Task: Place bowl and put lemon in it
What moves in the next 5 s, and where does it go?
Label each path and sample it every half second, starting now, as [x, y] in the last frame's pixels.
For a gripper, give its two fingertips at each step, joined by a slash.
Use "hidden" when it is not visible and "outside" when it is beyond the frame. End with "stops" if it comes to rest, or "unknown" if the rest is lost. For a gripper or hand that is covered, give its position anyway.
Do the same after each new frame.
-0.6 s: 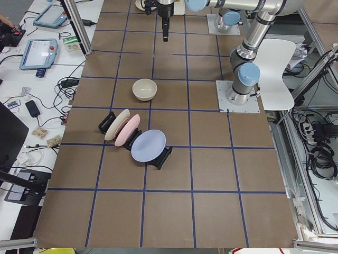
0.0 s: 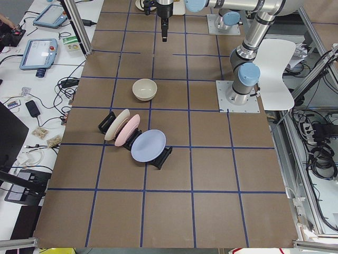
cream bowl: [145, 89] [145, 89] [145, 89] [145, 89] [145, 89] [145, 84] [144, 78] [146, 65] [149, 50] stops
right black gripper: [164, 41]/[164, 38] [156, 64]/[156, 60] [149, 86]/[147, 82] [145, 101]/[145, 95] [145, 103]/[144, 99] [144, 97]/[143, 93] [143, 88]/[142, 85] [146, 75]/[145, 72] [150, 59]/[150, 57] stops

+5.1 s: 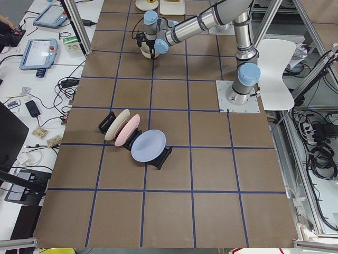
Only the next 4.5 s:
yellow lemon: [150, 0] [152, 7] [154, 15] [150, 33] [151, 42] [152, 48] stops
right black gripper: [153, 58]/[152, 55] [153, 57]/[152, 53] [153, 55]/[152, 50] [158, 49]/[157, 45] [158, 48]/[157, 44] [157, 47]/[156, 43] [156, 46]/[156, 42] stops
left black gripper: outside outside [154, 19]/[154, 14] [151, 36]/[151, 31] [152, 45]/[151, 40] [152, 51]/[152, 46] outside outside outside outside

